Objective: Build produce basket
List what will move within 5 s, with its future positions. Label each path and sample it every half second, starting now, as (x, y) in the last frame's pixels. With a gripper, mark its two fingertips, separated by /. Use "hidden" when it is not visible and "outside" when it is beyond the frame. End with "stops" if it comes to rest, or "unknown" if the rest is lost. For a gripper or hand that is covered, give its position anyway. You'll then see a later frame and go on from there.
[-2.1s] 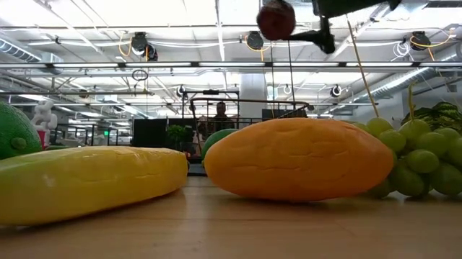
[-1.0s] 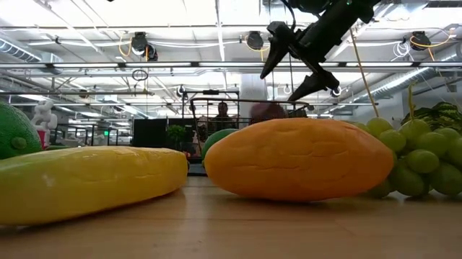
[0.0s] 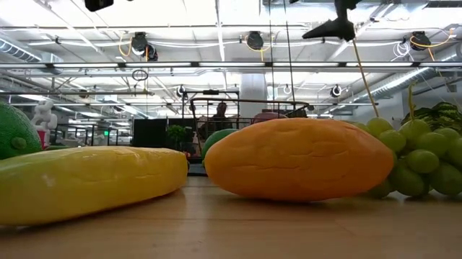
green pear: (342, 157) (342, 157) (342, 157) (342, 157) (342, 157) (342, 157) (342, 157) (342, 157) (320, 90) (282, 18) hidden
robot's left gripper: outside (158, 16)/(161, 5) (187, 6)/outside outside outside outside outside outside outside (198, 11)/outside (165, 9)/outside
robot's right gripper: (291, 4)/(303, 36) outside/(313, 35) (330, 33)/(317, 55) (349, 84)/(326, 102) (364, 120)/(335, 130) (357, 139)/(332, 137) (359, 172)/(338, 168) (354, 174)/(350, 174) (345, 108)/(344, 108) (314, 20)/(314, 21) outside

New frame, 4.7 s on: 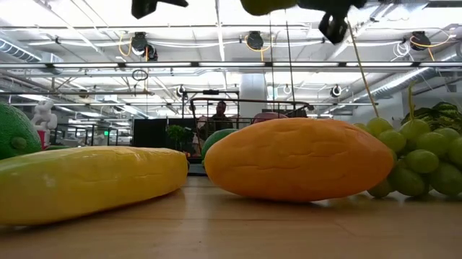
robot's left gripper: (188, 4)/outside (156, 8)/outside outside (138, 5)/outside (142, 0)/outside (142, 0)/outside (143, 3)/outside (144, 6)/outside (144, 13)/(147, 3) stops
robot's right gripper: (298, 0)/(298, 1) outside outside outside outside outside outside outside outside outside outside

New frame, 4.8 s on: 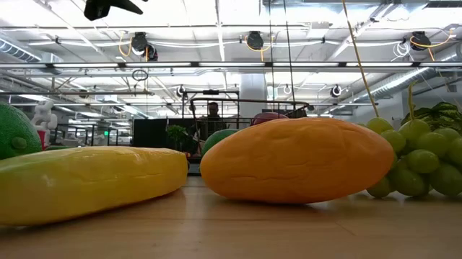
green pear: hidden hidden hidden (240, 119) (238, 132) stops
robot's left gripper: (143, 12)/(148, 0) (147, 17)/(152, 6) (150, 20)/(154, 9) (135, 28)/(138, 19) (123, 22)/(124, 11) (123, 17)/(122, 6) (122, 21)/(121, 4) (102, 34)/(88, 1) (109, 56)/(98, 4) (195, 28)/outside (267, 67)/(246, 18)
robot's right gripper: outside (272, 10)/(272, 11) (258, 72)/(258, 73) (265, 106)/(267, 107) (255, 75)/(270, 86) (253, 2)/(265, 23) outside/(278, 15) outside/(298, 18) outside/(316, 16) outside/(320, 7) outside

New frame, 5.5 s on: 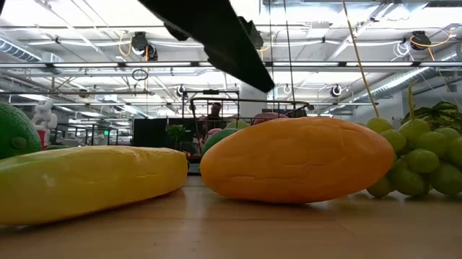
orange mango: (297, 160) (297, 160) (272, 160) (258, 161) (250, 161) (250, 160) (269, 151) (302, 137) hidden hidden hidden
robot's left gripper: (265, 92)/(244, 67) (291, 135)/(268, 120) (294, 133)/(282, 124) (269, 153)/(235, 146) (254, 161)/(232, 157) (232, 183)/(224, 187) (253, 103)/(260, 84) outside outside outside outside
robot's right gripper: outside outside outside outside outside outside outside outside outside/(343, 4) (389, 72)/(375, 96) (417, 146)/(401, 156)

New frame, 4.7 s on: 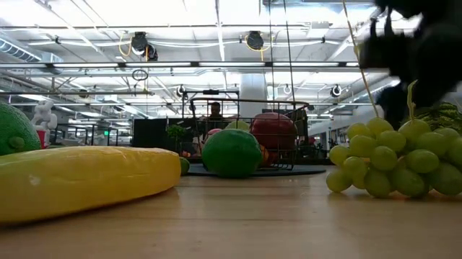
orange mango: hidden hidden hidden hidden hidden (393, 83) (357, 31) hidden hidden hidden hidden
robot's right gripper: (405, 119)/(385, 136) (420, 143)/(410, 153) outside/(452, 159) (460, 157)/(455, 160) (409, 123)/(411, 142) (350, 59)/(350, 90) outside/(310, 16) outside outside outside outside

